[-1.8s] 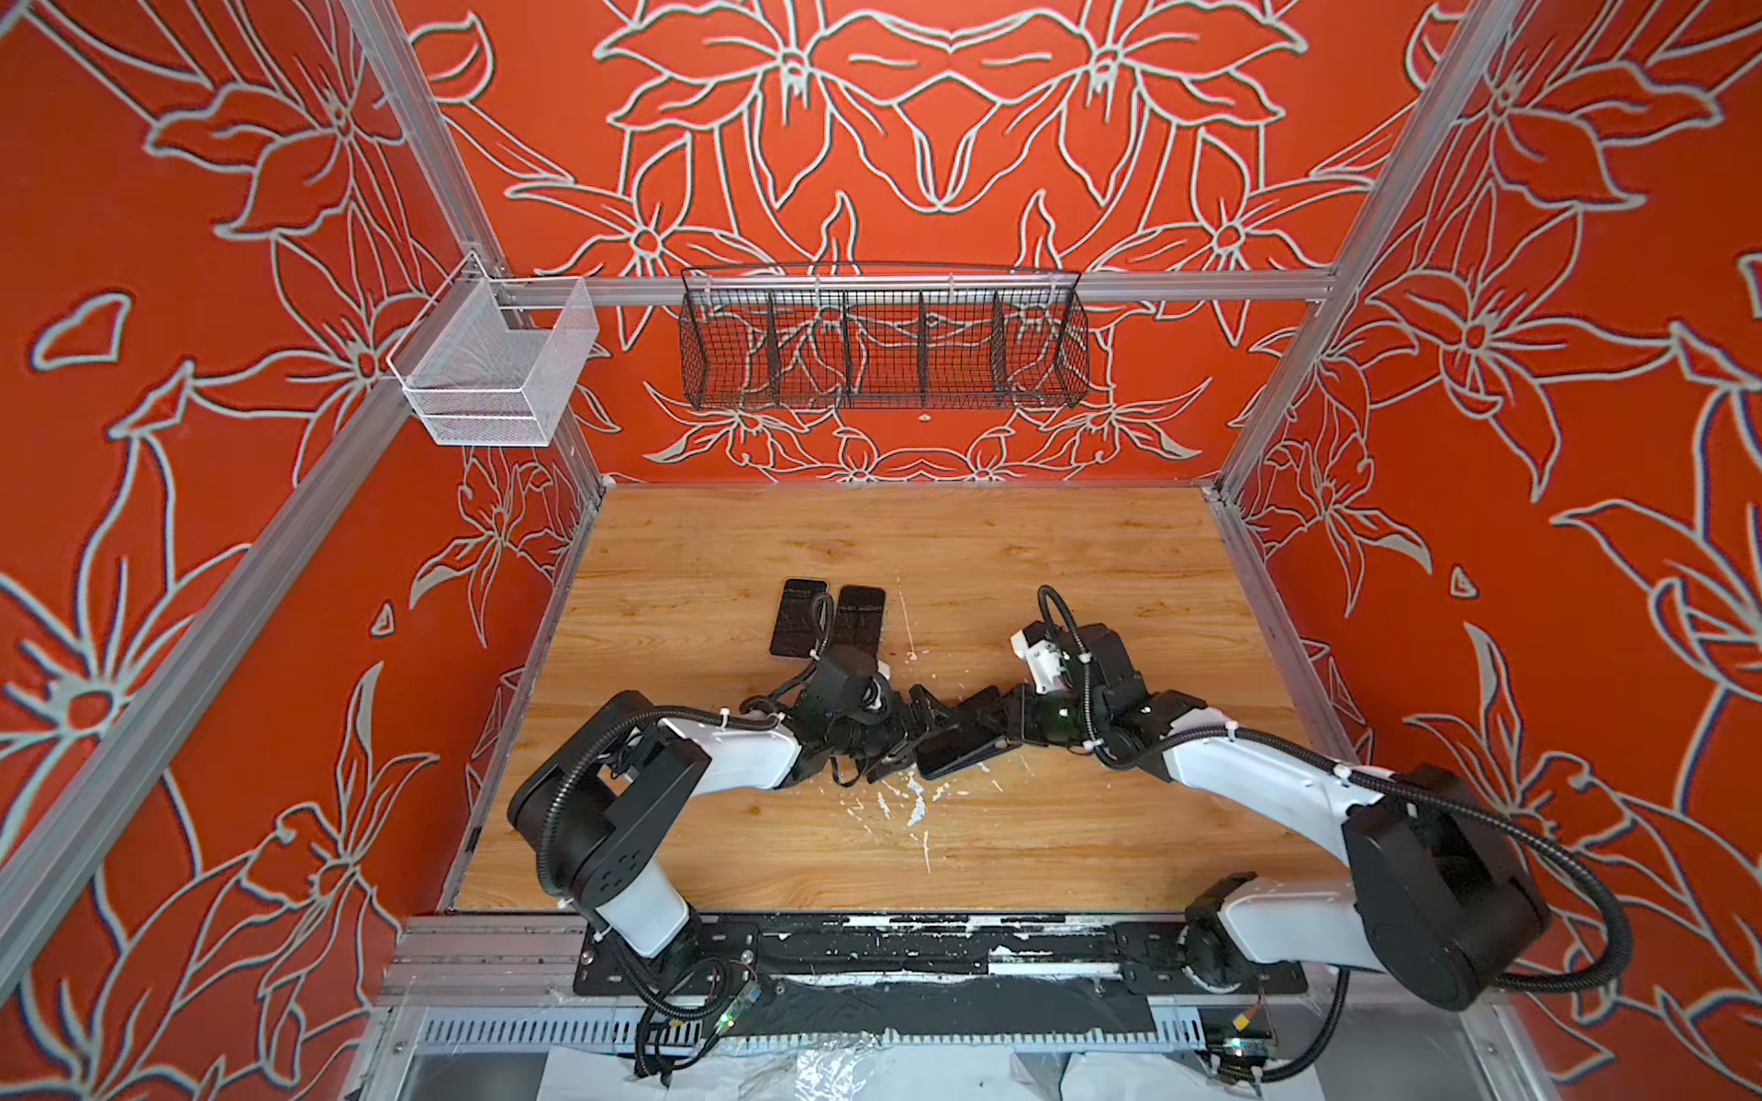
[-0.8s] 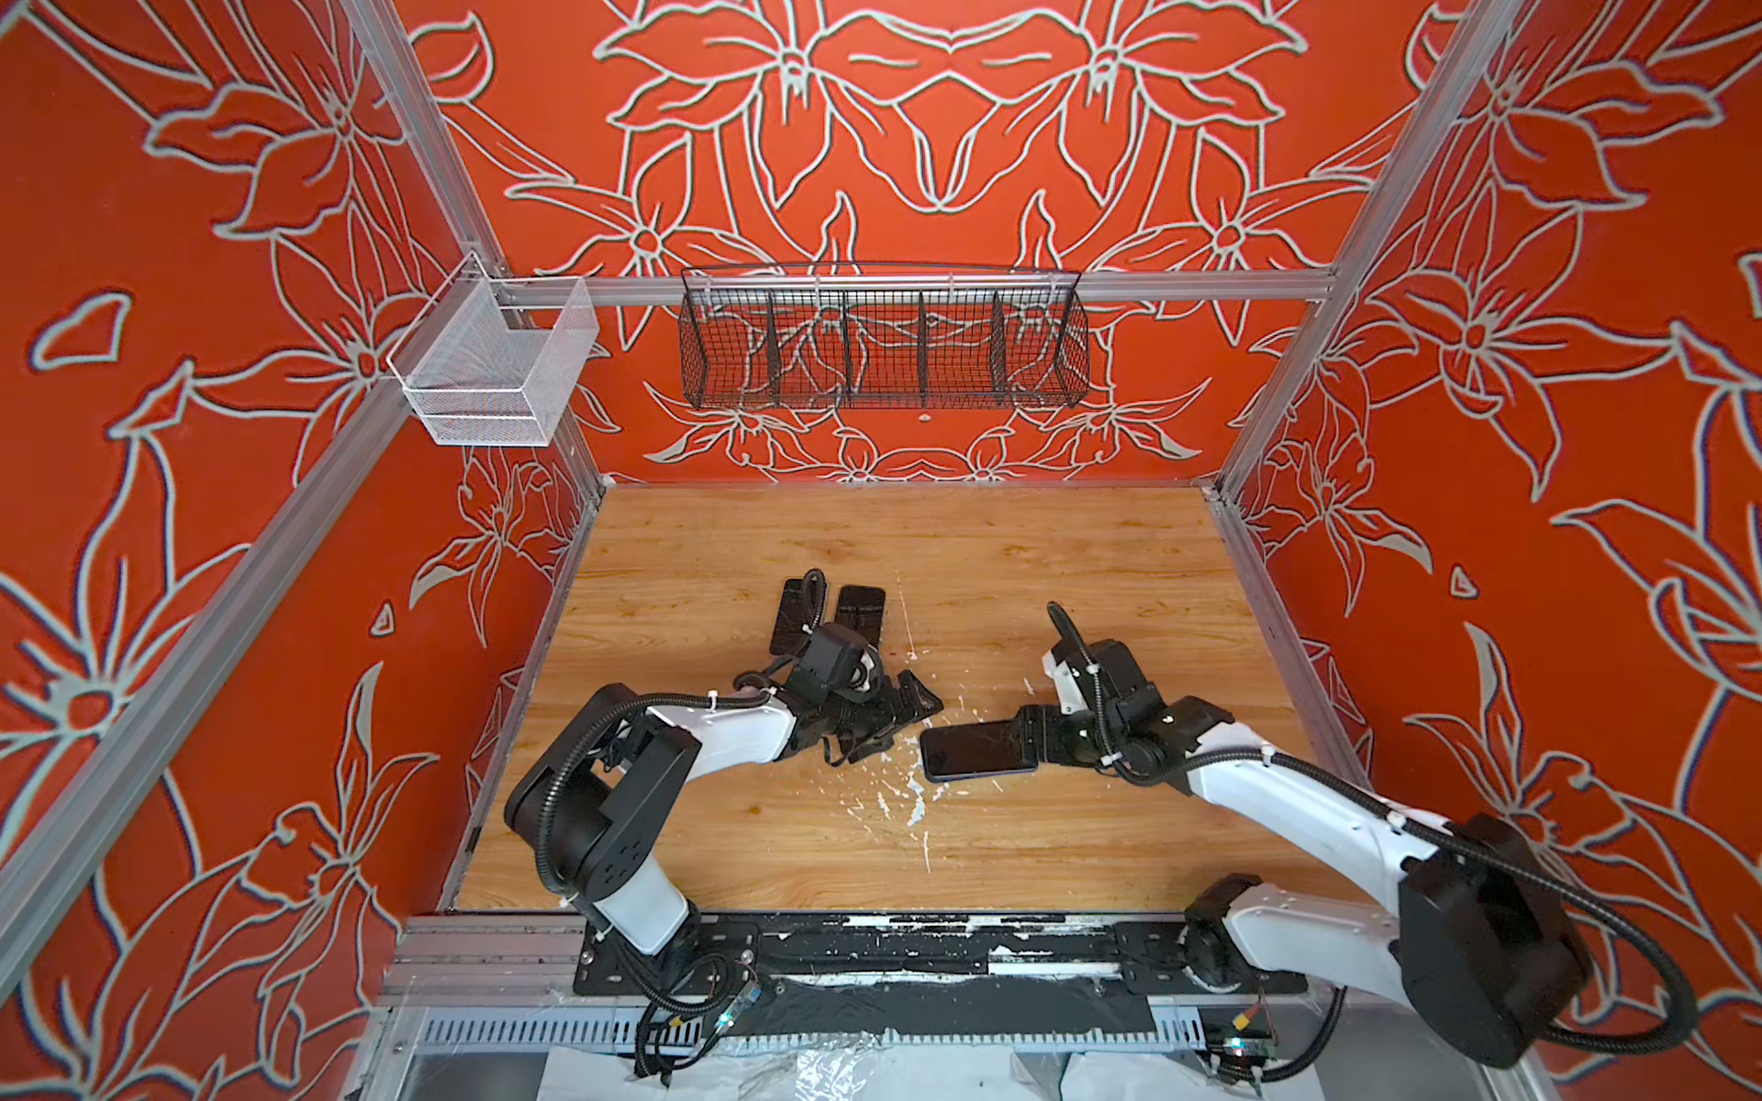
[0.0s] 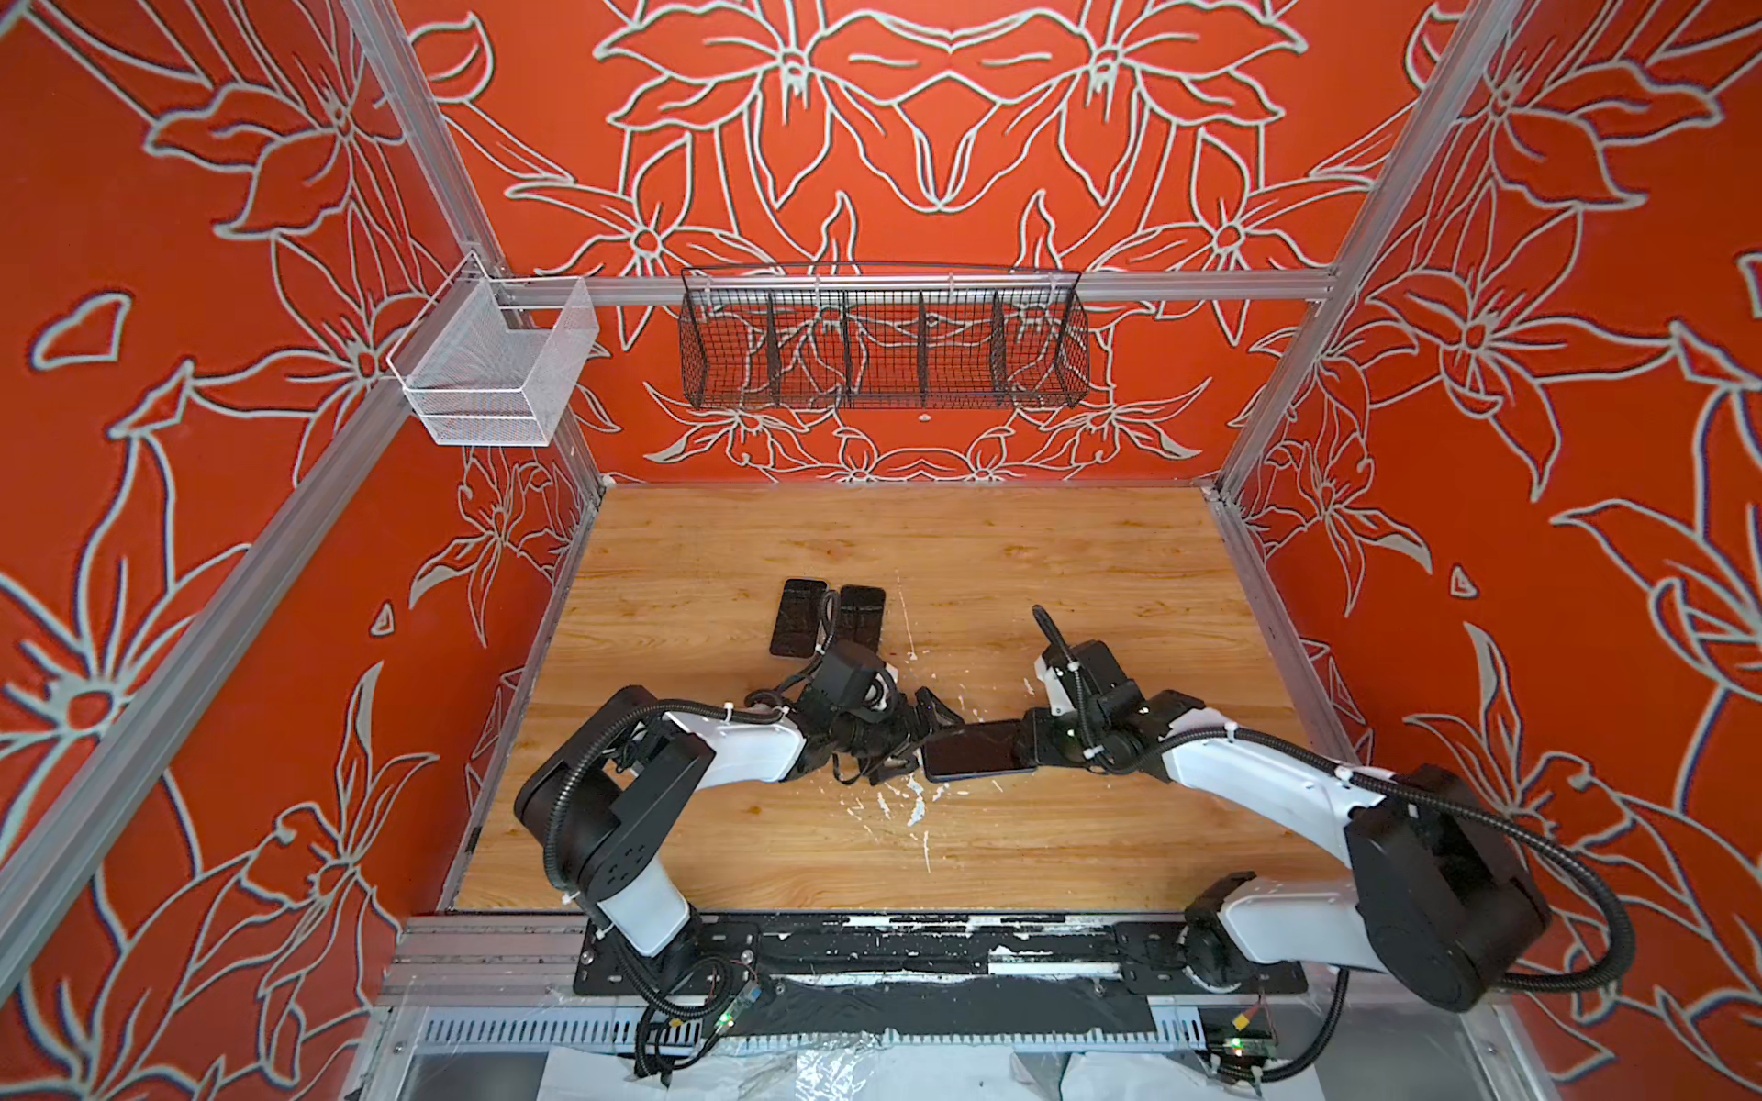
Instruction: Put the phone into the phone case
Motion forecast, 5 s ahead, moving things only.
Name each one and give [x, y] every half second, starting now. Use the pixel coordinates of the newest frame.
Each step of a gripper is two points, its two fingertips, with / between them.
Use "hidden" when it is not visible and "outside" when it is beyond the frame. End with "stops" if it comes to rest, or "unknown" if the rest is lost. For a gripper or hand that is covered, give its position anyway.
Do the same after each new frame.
right gripper: [1024, 716]/[1027, 762] [1024, 716]/[1027, 762] [1016, 716]/[1019, 760] [1013, 713]/[1017, 758] [1010, 710]/[1015, 756] [1007, 709]/[1012, 756] [1002, 719]/[1009, 766] [997, 729]/[1005, 776] stops

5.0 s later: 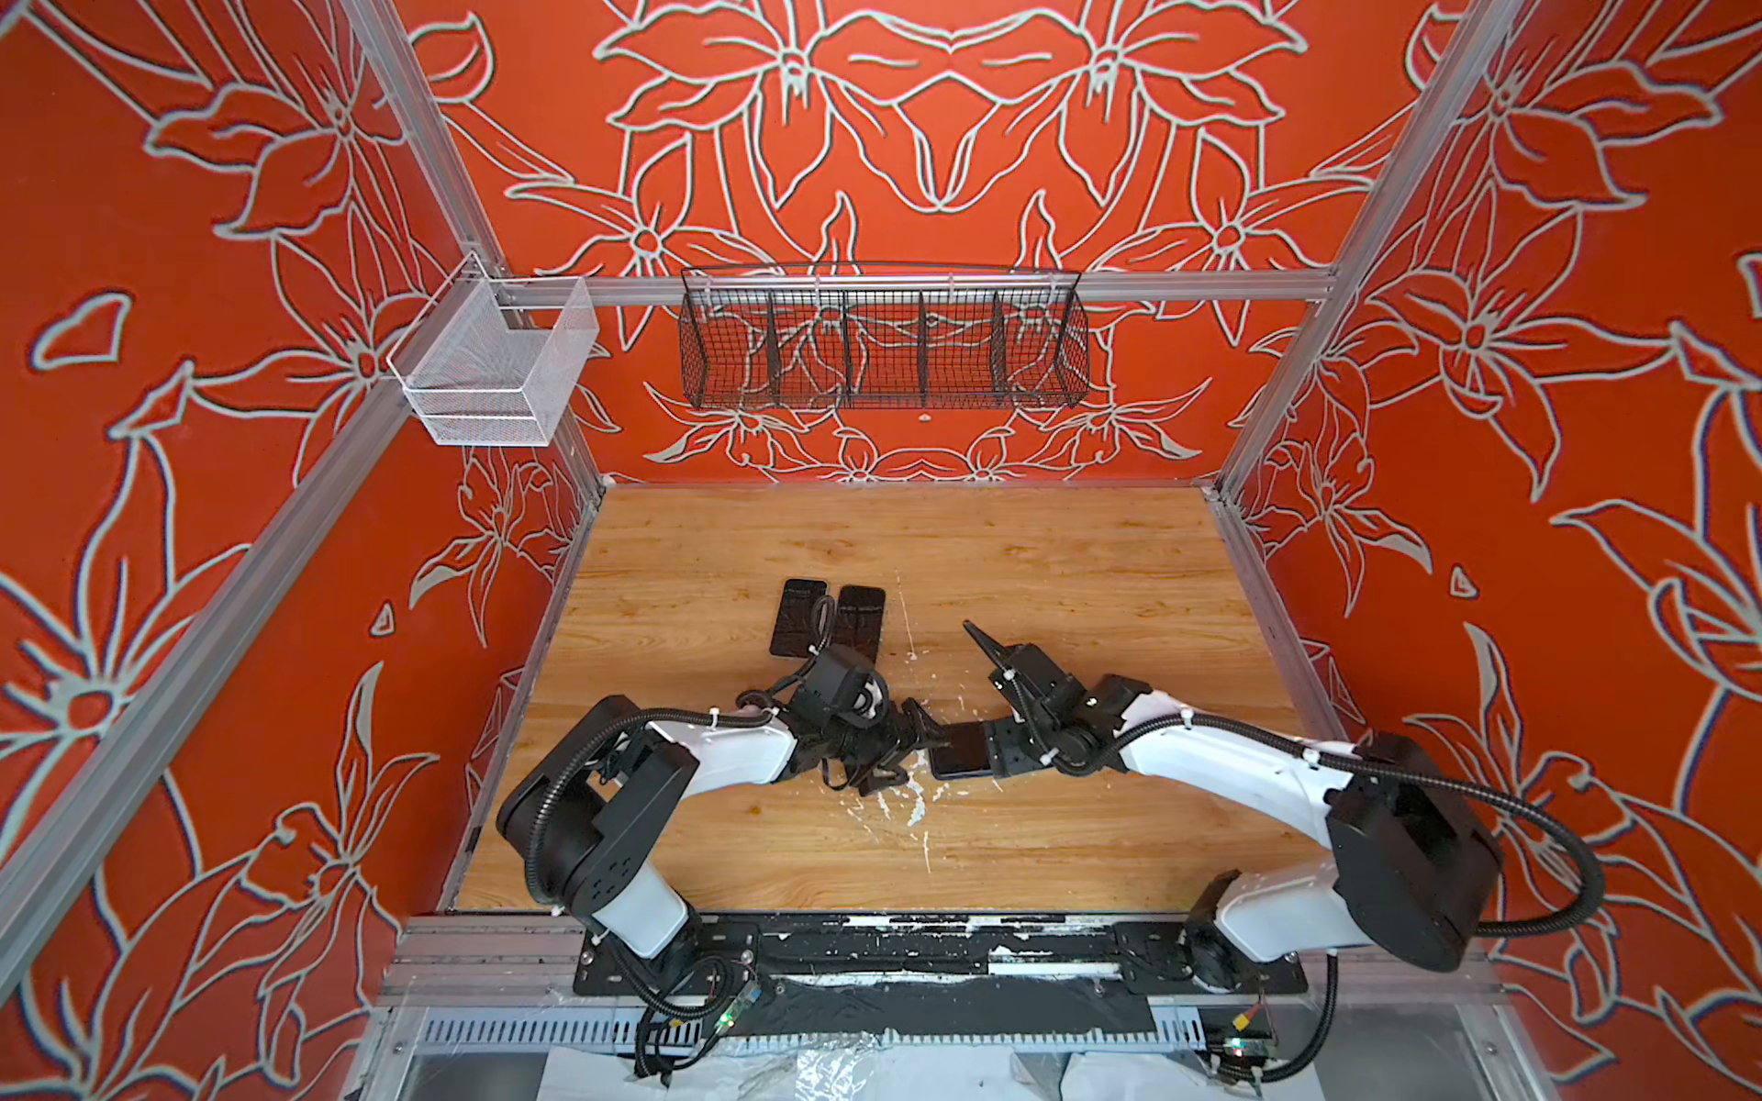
black phone in case: [983, 746] [983, 746] [982, 740] [981, 734] [979, 728] [977, 724] [972, 735] [983, 699] [972, 677] [977, 672] [976, 663]
left gripper: [939, 729]/[906, 779] [961, 727]/[922, 765] [958, 728]/[925, 762] [955, 729]/[928, 759] [953, 728]/[931, 756] [955, 724]/[933, 754] [953, 721]/[928, 754] [936, 716]/[914, 746] [950, 677]/[931, 699] [939, 674]/[925, 696] [937, 670]/[924, 692]
right gripper: [986, 729]/[997, 773] [1008, 732]/[1013, 773] [1006, 723]/[1010, 763] [1007, 712]/[1010, 751] [1006, 705]/[1010, 743] [1002, 707]/[1008, 743] [1002, 718]/[999, 740] [1024, 696]/[1019, 716] [1021, 680]/[1013, 702] [994, 663]/[1002, 683] [998, 650]/[1006, 672]

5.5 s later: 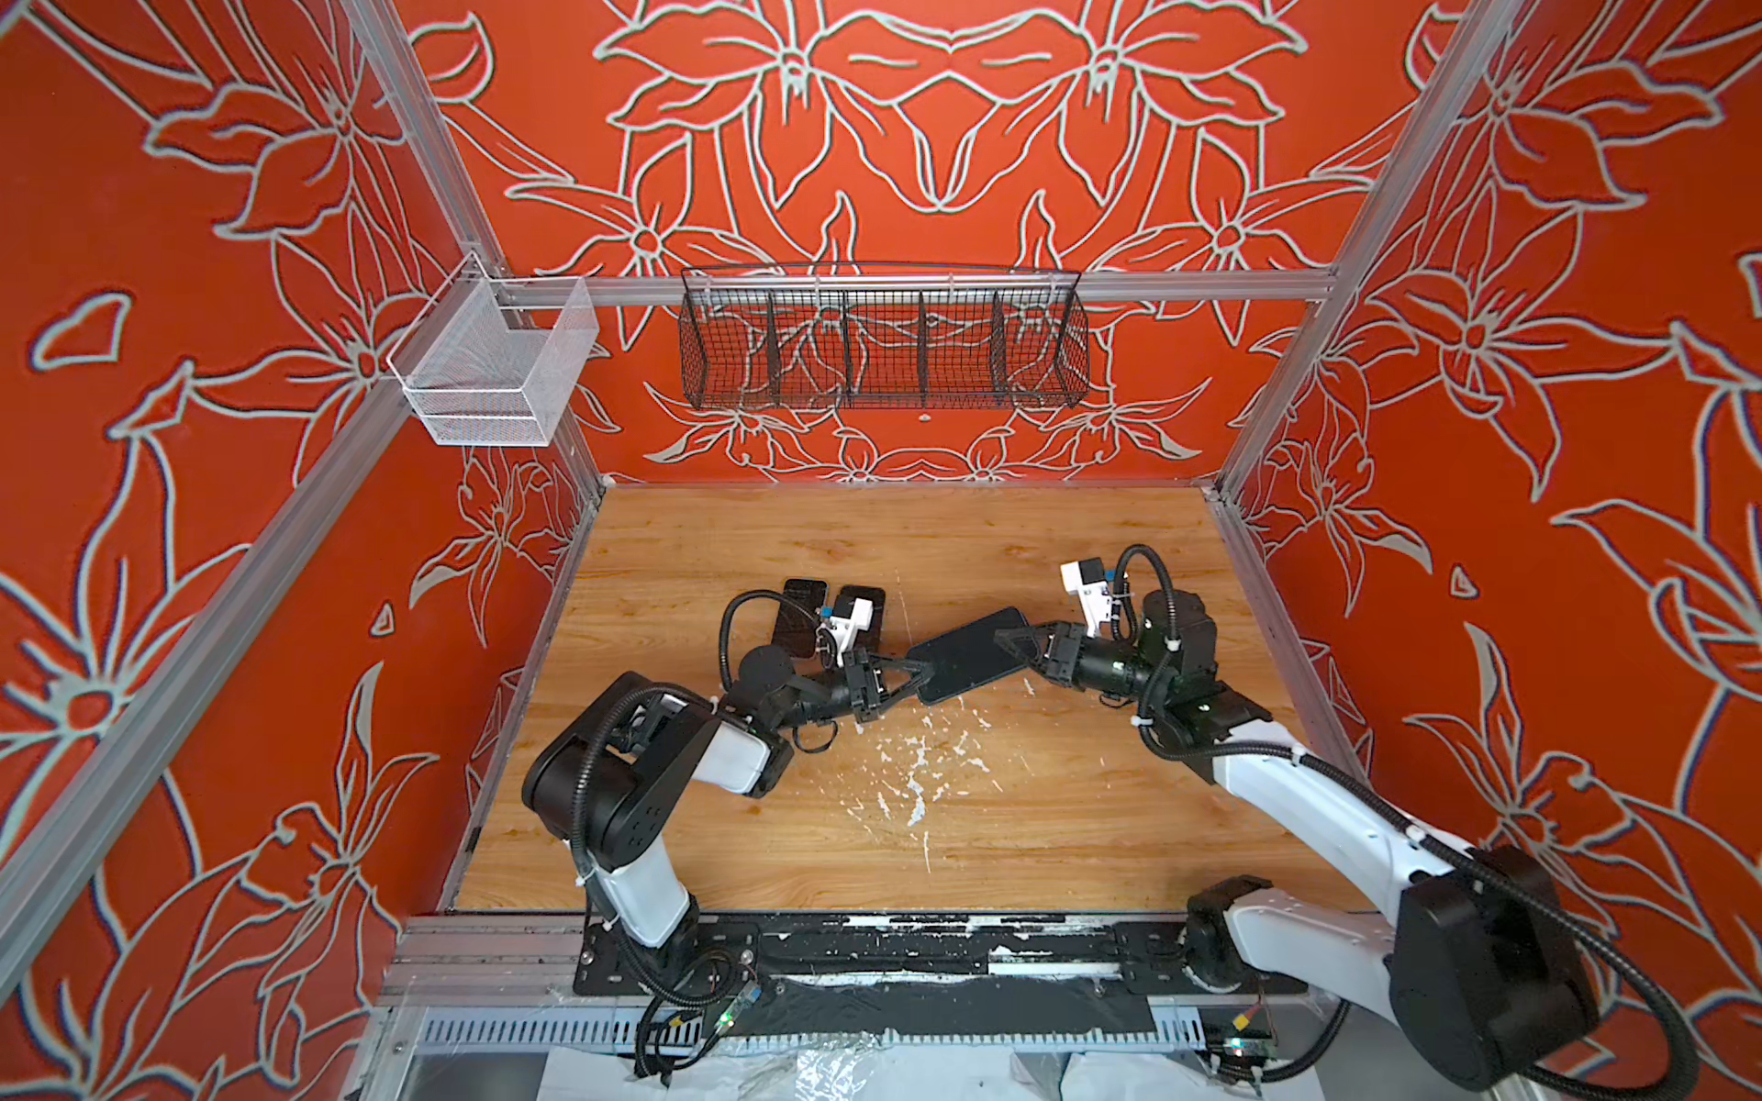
black phone in case: [972, 652] [972, 663] [972, 661] [949, 606] [944, 582] [952, 587] [948, 593] [931, 620] [921, 633] stops
left gripper: [933, 666]/[920, 688] [931, 672]/[920, 691] [931, 669]/[920, 691] [917, 623]/[908, 640] [918, 602]/[907, 619] [925, 609]/[914, 628] [910, 611]/[899, 636] [837, 619]/[825, 672] [847, 643]/[832, 685] [811, 633]/[807, 682] [734, 629]/[756, 679]
right gripper: [1002, 636]/[1008, 655] [991, 611]/[1016, 647] [988, 608]/[1013, 644] [1009, 613]/[1020, 630] [971, 609]/[979, 625] [941, 579]/[953, 601] [941, 585]/[954, 609] [952, 598]/[958, 632] [937, 610]/[946, 639] [953, 601]/[967, 625] [1011, 571]/[1024, 609]

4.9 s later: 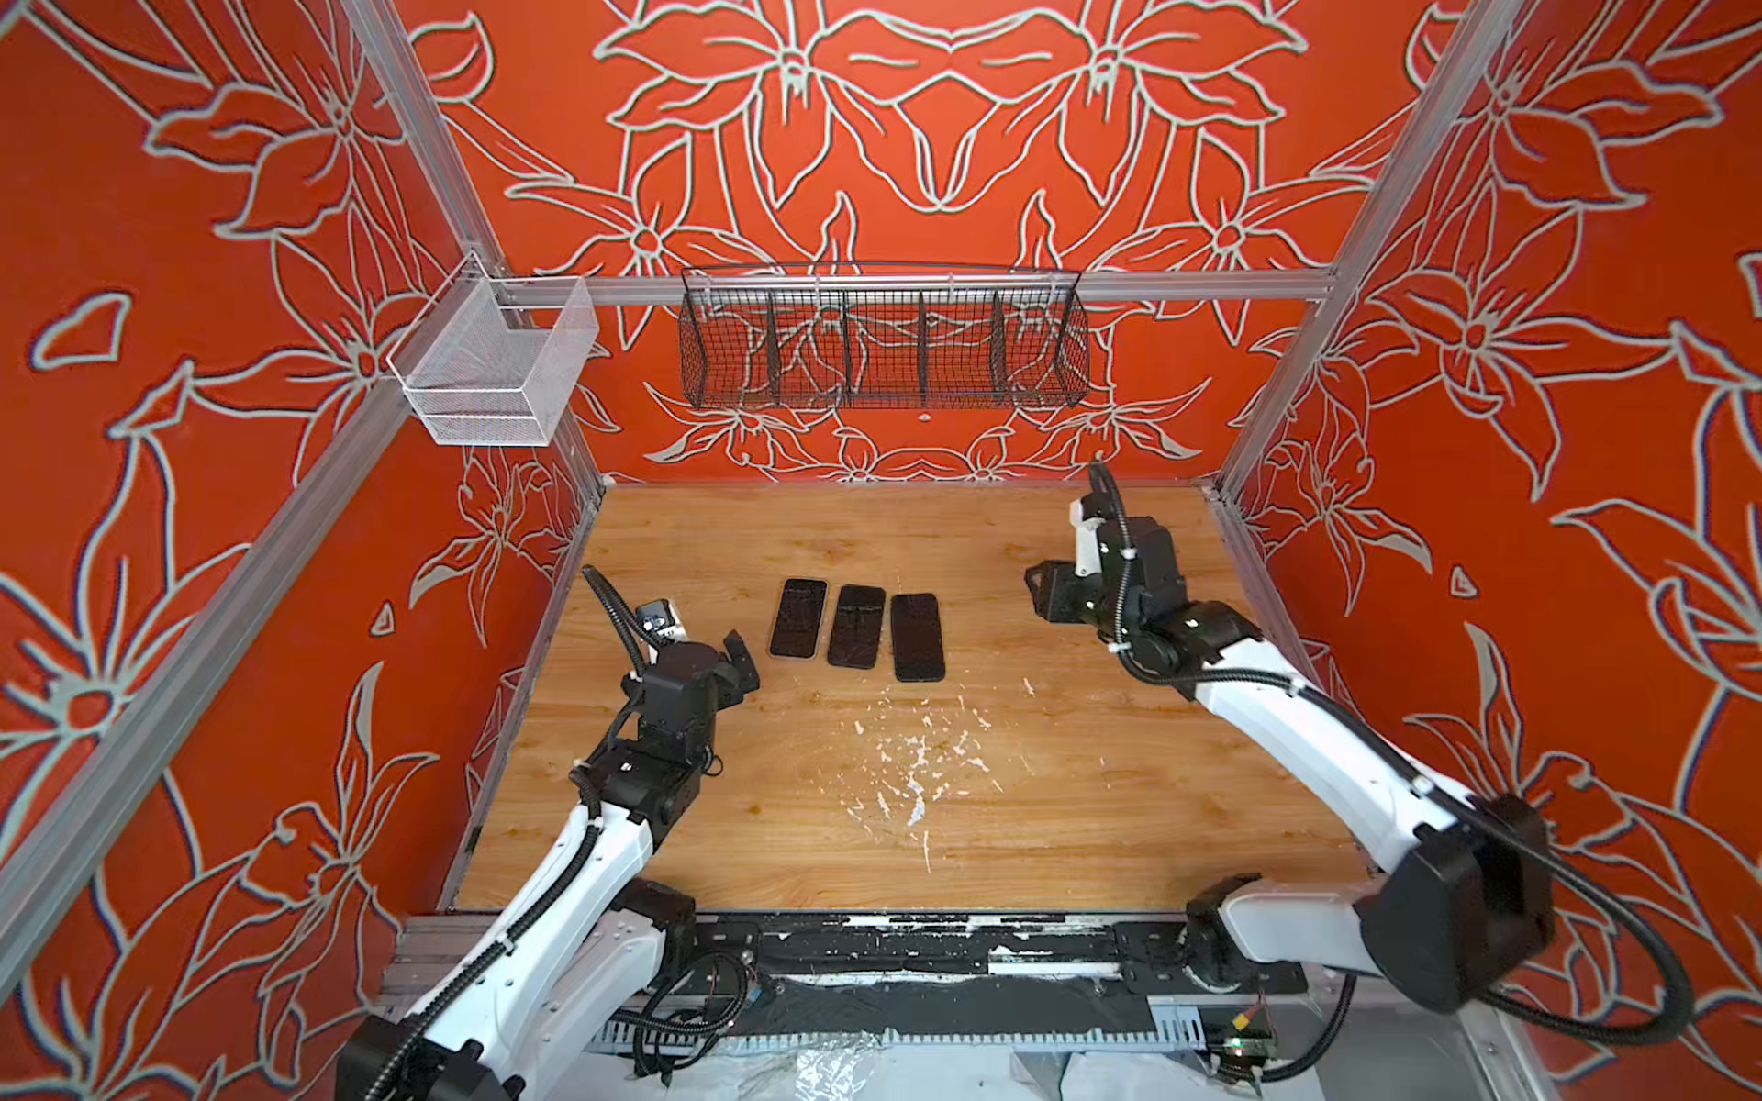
black phone in case: [917, 636] [917, 636] [924, 637] [940, 639] stops
left gripper: [735, 630]/[757, 680] [730, 623]/[752, 675] [727, 622]/[749, 676] [734, 628]/[753, 679] [832, 633]/[822, 673] [888, 663]/[879, 685] [909, 657]/[893, 682] [918, 645]/[904, 674] stops
right gripper: [1027, 573]/[1041, 611] [906, 560]/[914, 596] [880, 566]/[889, 601] [895, 589]/[905, 622] [969, 553]/[967, 580] [969, 581]/[983, 611] stops

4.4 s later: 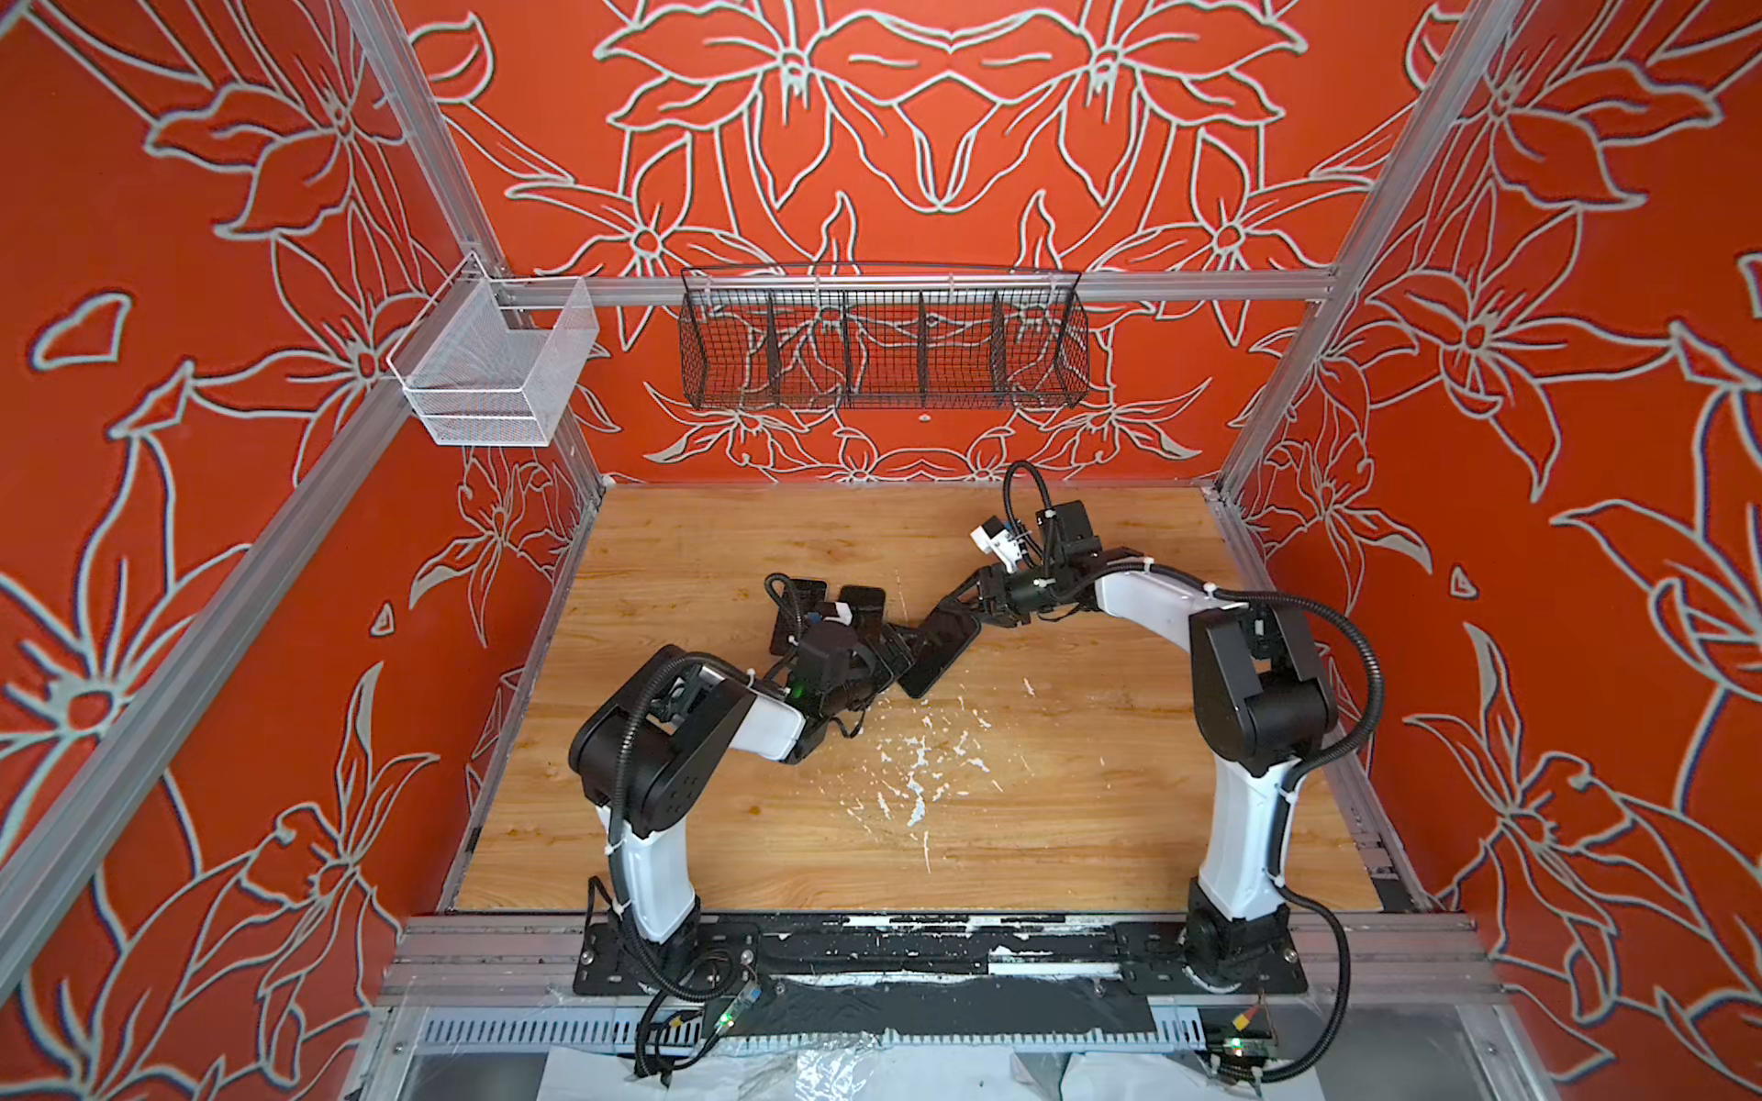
black phone in case: [939, 639] [941, 642] [939, 639] [935, 640] [933, 653] [935, 655] [936, 656] [936, 658] [939, 663] [929, 661] [924, 674]
left gripper: [922, 639]/[906, 669] [921, 644]/[906, 672] [914, 616]/[895, 650] [920, 600]/[897, 629] [938, 640]/[922, 654] [947, 648]/[932, 664] [947, 650]/[933, 665] [944, 650]/[931, 663] [944, 655]/[931, 666] [934, 653]/[918, 666] [928, 666]/[913, 682]
right gripper: [966, 586]/[980, 611] [968, 590]/[982, 614] [969, 587]/[982, 610] [971, 589]/[982, 608] [970, 599]/[981, 618] [961, 595]/[975, 613] [948, 586]/[968, 603] [942, 581]/[964, 597] [944, 588]/[966, 602] [955, 597]/[972, 608] [953, 622]/[970, 635]

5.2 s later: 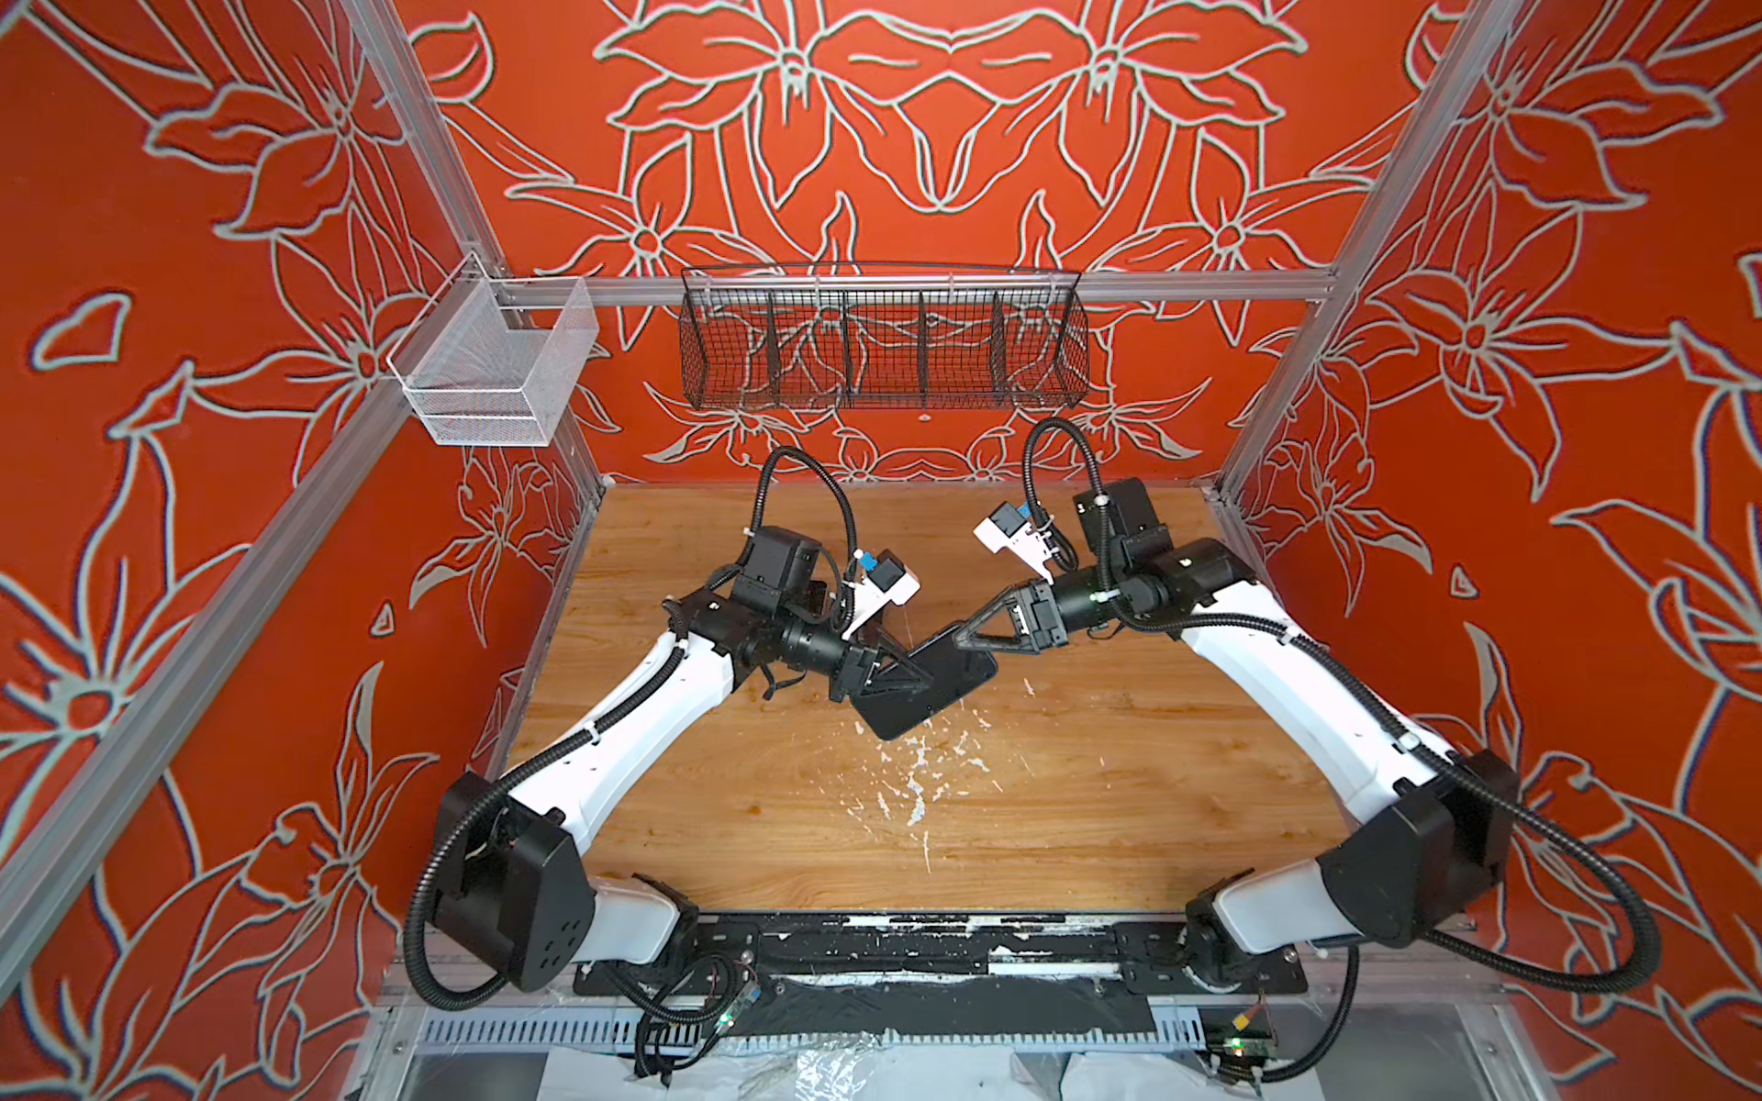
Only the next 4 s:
black phone in case: [922, 680] [922, 683] [922, 663] [927, 661] [936, 644] stops
left gripper: [925, 672]/[911, 688] [931, 677]/[914, 691] [928, 658]/[914, 672] [923, 651]/[912, 674] [933, 636]/[925, 661] [867, 635]/[867, 670] [748, 638]/[762, 685] [733, 650]/[745, 695] [748, 646]/[755, 694]
right gripper: [953, 633]/[969, 647] [953, 633]/[969, 647] [980, 603]/[991, 617] [1039, 642]/[1052, 665] [1054, 633]/[1068, 666] [1076, 641]/[1081, 681] [1111, 655]/[1102, 705] [1109, 658]/[1100, 708] [1113, 642]/[1105, 690]

